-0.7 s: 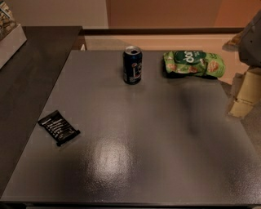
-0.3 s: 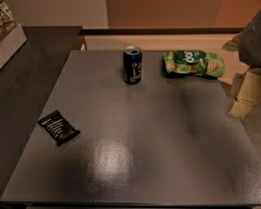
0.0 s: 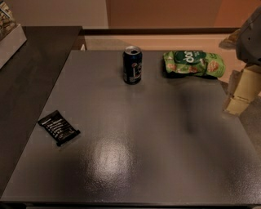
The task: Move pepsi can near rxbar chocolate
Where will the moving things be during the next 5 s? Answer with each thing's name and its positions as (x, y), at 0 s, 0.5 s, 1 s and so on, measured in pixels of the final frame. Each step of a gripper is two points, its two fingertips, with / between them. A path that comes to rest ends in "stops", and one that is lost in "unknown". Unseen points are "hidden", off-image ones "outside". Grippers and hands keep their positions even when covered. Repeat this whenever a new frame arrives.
blue Pepsi can: (133, 65) (133, 65) (133, 65) (133, 65) (133, 65) (133, 65) (133, 65) (133, 65) (133, 65) (133, 64) (126, 66)
robot gripper with beige fingers: (228, 116)/(220, 45) (204, 107)/(201, 41) (180, 96)/(184, 38) (159, 86)/(167, 35) (146, 80)/(156, 34) (137, 77)/(148, 35) (132, 76)/(144, 38) (129, 74)/(139, 42) (127, 70)/(130, 52) (128, 68)/(131, 51) (122, 71)/(124, 51)

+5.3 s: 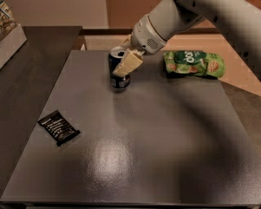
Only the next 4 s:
blue Pepsi can: (119, 68) (114, 70) (111, 71) (105, 82) (95, 88) (87, 93) (83, 98) (81, 100) (80, 100)
robot gripper with beige fingers: (115, 74)/(118, 52) (111, 76)/(113, 53) (108, 78)/(110, 53) (102, 89)/(101, 63) (94, 94)/(91, 68) (86, 100)/(81, 73) (82, 105)/(77, 79) (80, 108)/(75, 82) (79, 109)/(74, 82)

